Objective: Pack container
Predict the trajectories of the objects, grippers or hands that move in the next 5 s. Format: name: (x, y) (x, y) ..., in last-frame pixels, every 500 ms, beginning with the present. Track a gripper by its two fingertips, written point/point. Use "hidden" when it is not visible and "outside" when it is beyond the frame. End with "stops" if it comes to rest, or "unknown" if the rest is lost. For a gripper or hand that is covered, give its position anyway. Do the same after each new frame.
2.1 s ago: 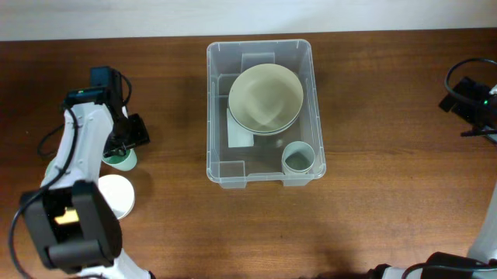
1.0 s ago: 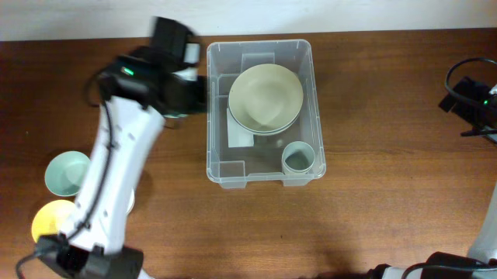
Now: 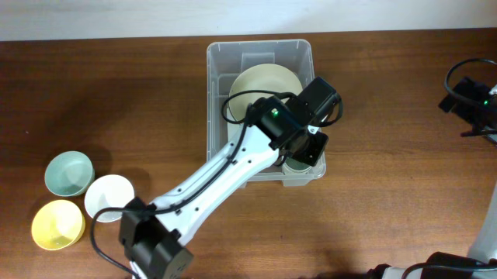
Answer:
small white bowl: (110, 198) (110, 198) (110, 198) (110, 198) (110, 198) (115, 188) (124, 168) hidden (240, 144) (241, 150) (242, 153)
robot's left gripper: (306, 149)/(307, 149) (287, 148)/(317, 161) (120, 129)/(166, 120) (90, 178)/(128, 155) (117, 190)/(150, 171) (134, 188)/(143, 183) (146, 162)/(146, 162) (242, 115)/(242, 115) (263, 149)/(263, 149) (253, 157)/(266, 160) (171, 108)/(200, 104)

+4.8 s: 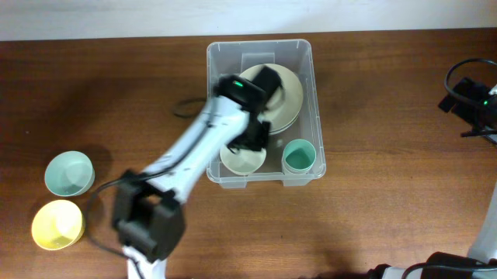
small green bowl: (70, 174) (70, 174) (70, 174) (82, 157) (102, 130) (198, 118) (239, 134) (241, 146) (242, 153) stops
robot's left gripper: (241, 147)/(255, 149) (63, 123)/(93, 104) (76, 164)/(100, 147) (96, 166)/(101, 163) (115, 131)/(115, 131) (233, 107)/(233, 107) (261, 146)/(261, 146) (234, 145)/(260, 151) (59, 142)/(95, 123) (56, 210)/(83, 182) (76, 221)/(99, 196)

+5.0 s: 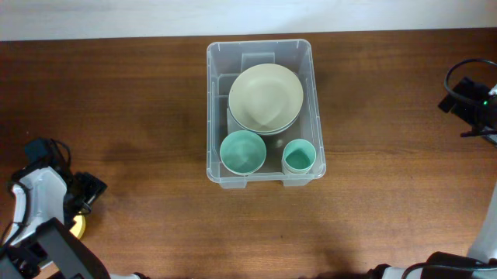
small yellow bowl: (58, 225) (61, 225) (89, 178) (146, 135) (223, 128) (241, 148) stops
robot's left gripper: (76, 221)/(99, 196) (84, 215)/(99, 199) (97, 196)/(97, 196) (183, 105)/(183, 105) (259, 135)/(259, 135) (247, 149)/(267, 153) (134, 106)/(158, 100) (105, 119)/(108, 117) stops
robot's right gripper: (449, 103)/(490, 131) (449, 103)/(490, 131) (449, 103)/(490, 131) (449, 103)/(490, 131) (449, 103)/(490, 131) (449, 103)/(490, 131) (444, 100)/(445, 100) (354, 94)/(354, 94) (315, 101)/(315, 101) (326, 89)/(327, 89) (309, 57)/(309, 57)

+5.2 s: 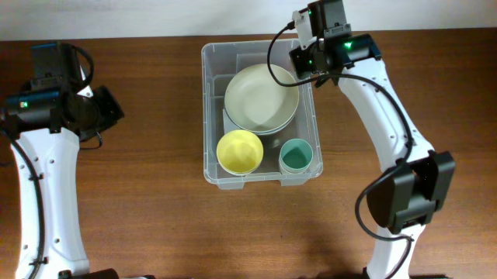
robot's left gripper: (107, 119)/(110, 117) (107, 119)/(110, 117) (107, 119)/(110, 117) (107, 119)/(110, 117) (107, 119)/(110, 117) (95, 125)/(122, 110) (119, 107)/(162, 101) (100, 110)/(149, 105) (90, 174)/(142, 167) (95, 191)/(145, 183) (95, 191)/(145, 183)
robot's right gripper: (303, 57)/(303, 57) (295, 69)/(295, 69) (293, 74)/(293, 74) (292, 77)/(292, 77) (289, 82)/(289, 82) (314, 52)/(321, 50) (374, 48)/(417, 56) (382, 62)/(428, 72) (387, 117)/(434, 129) (378, 176)/(422, 189) (376, 161)/(420, 172)

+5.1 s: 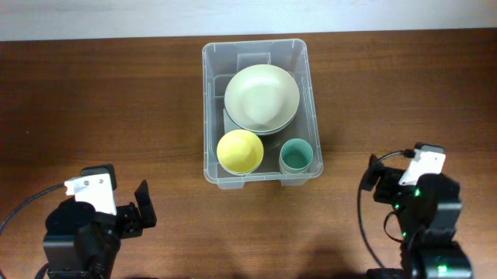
robot's left gripper: (95, 191)/(145, 183) (95, 191)/(145, 183) (95, 191)/(145, 184) (95, 191)/(145, 184) (95, 191)/(145, 184) (97, 204)/(146, 196) (111, 178)/(154, 171) (120, 180)/(161, 175) stops
robot's right gripper: (372, 156)/(415, 164) (362, 163)/(407, 163) (356, 166)/(399, 164) (350, 171)/(392, 168) stops

